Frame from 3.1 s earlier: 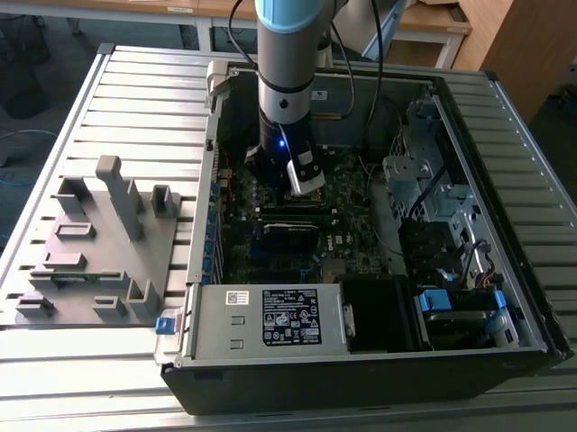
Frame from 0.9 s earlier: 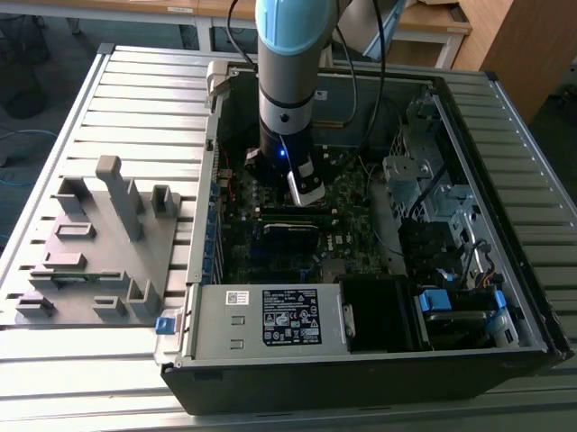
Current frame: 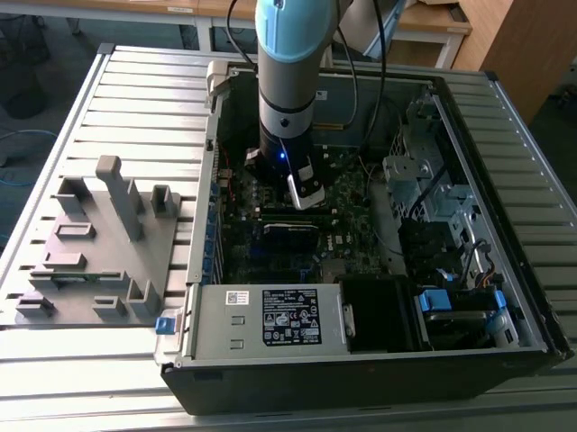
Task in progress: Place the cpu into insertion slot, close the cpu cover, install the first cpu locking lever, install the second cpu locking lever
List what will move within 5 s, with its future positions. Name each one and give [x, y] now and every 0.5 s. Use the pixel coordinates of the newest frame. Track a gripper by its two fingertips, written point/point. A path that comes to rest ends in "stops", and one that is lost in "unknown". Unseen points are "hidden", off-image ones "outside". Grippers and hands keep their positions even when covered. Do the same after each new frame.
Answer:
robot gripper: [279, 203]/[282, 203] [279, 197]/[282, 197] [279, 192]/[283, 192] [279, 187]/[283, 187] [279, 182]/[283, 182] [283, 180]/[287, 180] [287, 179]/[291, 179] [289, 179]/[293, 179] [291, 180]/[294, 180] stops

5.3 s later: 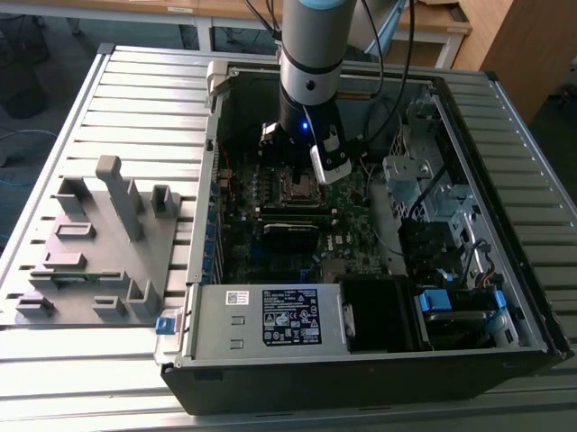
metal cpu locking lever: [285, 169] [285, 169] [285, 169] [285, 169] [285, 169] [285, 170] [285, 172] [284, 175] [284, 177] stops
robot gripper: [295, 184]/[298, 184] [295, 184]/[298, 184] [294, 185]/[298, 185] [294, 186]/[298, 186] [294, 187]/[298, 187] [294, 189]/[298, 189] [293, 191]/[297, 191] [291, 193]/[295, 193] [289, 195]/[293, 195] [288, 198]/[291, 198] [287, 201]/[290, 201]

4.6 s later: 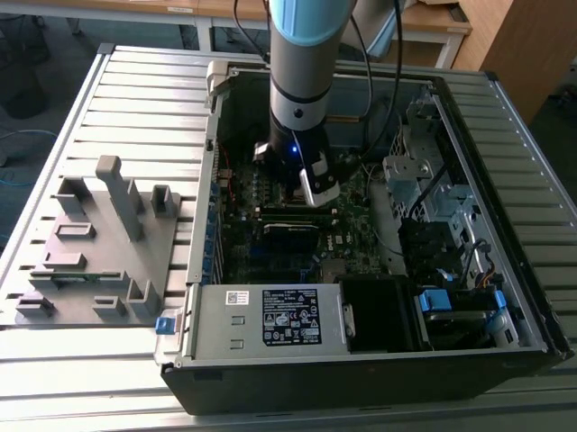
robot gripper: [288, 198]/[291, 198] [286, 201]/[290, 201] [285, 204]/[289, 204] [284, 207]/[288, 207] stops

